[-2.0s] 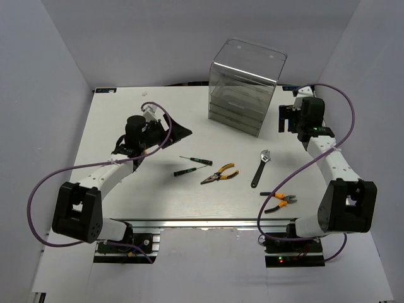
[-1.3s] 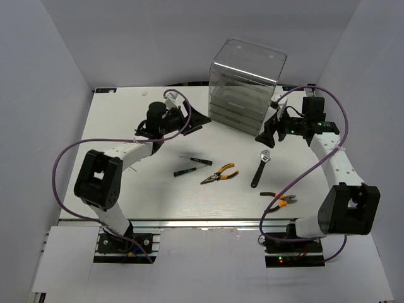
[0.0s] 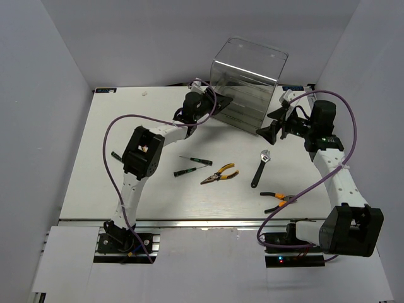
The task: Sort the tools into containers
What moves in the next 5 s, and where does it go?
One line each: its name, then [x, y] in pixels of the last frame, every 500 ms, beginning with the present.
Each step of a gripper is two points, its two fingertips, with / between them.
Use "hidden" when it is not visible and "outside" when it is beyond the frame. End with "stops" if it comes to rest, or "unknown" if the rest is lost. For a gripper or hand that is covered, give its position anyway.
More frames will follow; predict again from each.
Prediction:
robot's left gripper: [229, 102]/[232, 99] [232, 100]/[232, 100] [228, 101]/[228, 100] [226, 93]/[226, 93] [225, 87]/[225, 87] [222, 92]/[222, 92] [228, 101]/[231, 98] [232, 105]/[235, 102] [235, 102]/[236, 101] [234, 103]/[235, 102] [231, 100]/[231, 99]
robot's right gripper: [256, 130]/[267, 115] [256, 130]/[267, 115] [253, 135]/[261, 115] [245, 138]/[246, 117] [238, 137]/[240, 124] [242, 125]/[247, 110] [252, 130]/[261, 113] [252, 127]/[262, 111] [256, 124]/[267, 108] [254, 127]/[264, 110] [255, 138]/[262, 119]

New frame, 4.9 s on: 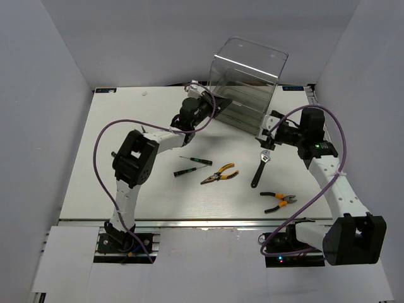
clear hinged organizer lid: [247, 69] [247, 67] [247, 66] [247, 66] [247, 66] [246, 64] [247, 60] stops
robot's left gripper: [231, 101]/[231, 100] [230, 95]/[231, 95] [230, 92]/[230, 92] [229, 93]/[230, 93] [229, 93]/[230, 92] [226, 93]/[229, 90] [206, 112]/[212, 107] [221, 152]/[231, 154] [240, 164]/[250, 170] [248, 166]/[258, 173] [254, 163]/[265, 169]
robot's right gripper: [255, 137]/[261, 118] [257, 140]/[260, 122] [246, 143]/[248, 128] [251, 122]/[257, 108] [252, 113]/[259, 101] [248, 110]/[255, 97] [250, 100]/[259, 88] [252, 93]/[263, 80] stops

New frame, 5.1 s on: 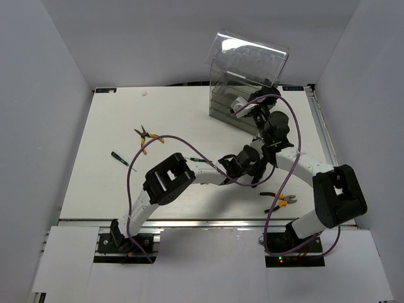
black-handled adjustable wrench: [261, 168] [256, 171] [241, 177] [235, 177] [235, 176] [235, 176] [236, 174] stops
robot's left gripper: [254, 163]/[265, 169] [254, 168]/[258, 171] [241, 175]/[245, 177] [236, 163]/[239, 164] [232, 167]/[232, 167] [237, 172]/[244, 176] [240, 168]/[247, 173] [237, 167]/[245, 172] [236, 166]/[243, 172] [233, 166]/[242, 171] [233, 167]/[239, 172]

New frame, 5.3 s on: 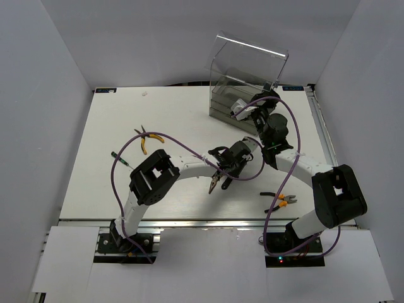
black-handled adjustable wrench: [235, 172] [231, 172] [226, 172] [222, 163] [217, 146] [218, 128] [220, 109] [220, 98] [222, 94] [226, 93] [232, 95]
robot's left gripper: [235, 170]/[238, 173] [232, 173]/[235, 175] [228, 170]/[232, 173] [222, 165]/[226, 166] [215, 145]/[219, 146] [217, 121]/[222, 121] [219, 106]/[223, 105] [218, 95]/[222, 93] [224, 97]/[227, 95] [225, 90]/[227, 87] [228, 91]/[232, 84]

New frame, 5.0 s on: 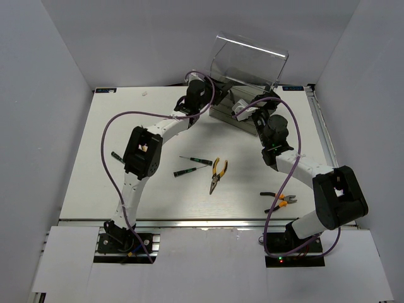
black-handled adjustable wrench: [231, 95] [240, 97] [241, 97] [241, 97] [241, 97] [241, 97] [243, 97] stops
clear hinged organizer lid: [246, 61] [246, 61] [247, 61] [247, 61] [247, 62] [247, 62] [247, 62] [247, 63] [247, 63] [248, 67] [248, 70]
robot's left gripper: [228, 92]/[232, 85] [228, 90]/[233, 82] [225, 82]/[230, 75] [224, 88]/[230, 82] [224, 88]/[230, 82] [224, 88]/[230, 82] [224, 88]/[229, 81] [223, 90]/[229, 83] [223, 90]/[229, 84] [217, 106]/[223, 99] [212, 129]/[219, 121]
robot's right gripper: [254, 99]/[267, 86] [254, 99]/[267, 86] [255, 104]/[269, 89] [252, 138]/[260, 121] [243, 131]/[244, 127] [238, 114]/[238, 114] [247, 100]/[247, 100] [254, 99]/[254, 99] [257, 109]/[258, 109] [245, 142]/[247, 135] [252, 149]/[255, 139]

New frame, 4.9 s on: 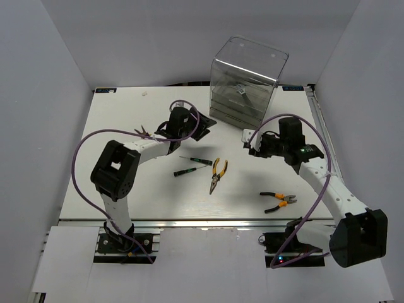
clear organizer drawer: [241, 106] [241, 106] [241, 106] [241, 106] [241, 106] [241, 106] [241, 106] [241, 106] [239, 108] [232, 119] [231, 121]
robot's left gripper: [209, 130]/[215, 122] [224, 122]/[229, 114] [230, 115]/[233, 110] [230, 118]/[232, 114] [227, 123]/[229, 119] [230, 115]/[232, 111] [230, 112]/[232, 108] [231, 109]/[232, 108] [230, 110]/[230, 110] [221, 123]/[221, 123] [216, 129]/[219, 123]
robot's right gripper: [249, 148]/[251, 140] [256, 146]/[261, 134] [259, 144]/[265, 133] [261, 144]/[266, 132] [261, 144]/[266, 132] [261, 144]/[266, 133] [261, 144]/[266, 133] [261, 144]/[266, 132] [261, 143]/[266, 132] [260, 143]/[266, 132] [254, 152]/[258, 137]

